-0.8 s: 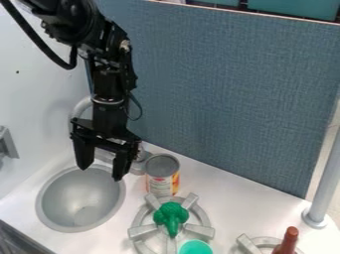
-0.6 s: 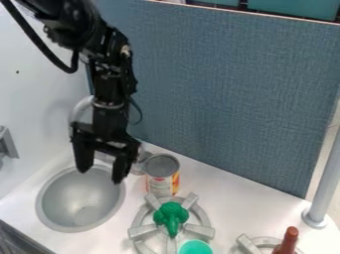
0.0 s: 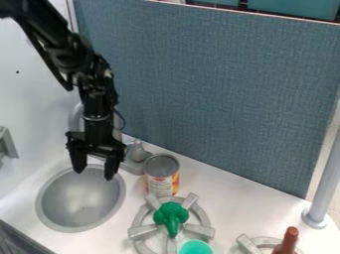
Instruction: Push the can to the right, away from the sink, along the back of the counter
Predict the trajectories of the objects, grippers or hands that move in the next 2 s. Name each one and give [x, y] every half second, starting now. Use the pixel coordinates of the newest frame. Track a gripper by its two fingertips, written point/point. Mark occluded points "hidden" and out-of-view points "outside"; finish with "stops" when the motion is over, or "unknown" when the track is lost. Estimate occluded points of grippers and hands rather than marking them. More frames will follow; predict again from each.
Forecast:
tin can with orange and white label: [162, 176] [166, 175] [185, 174] [205, 176] [217, 178]
black robot gripper: [78, 172]/[109, 179] [87, 173]/[117, 179] [121, 174]/[149, 180] [142, 169]/[171, 178] [143, 158]/[175, 173]

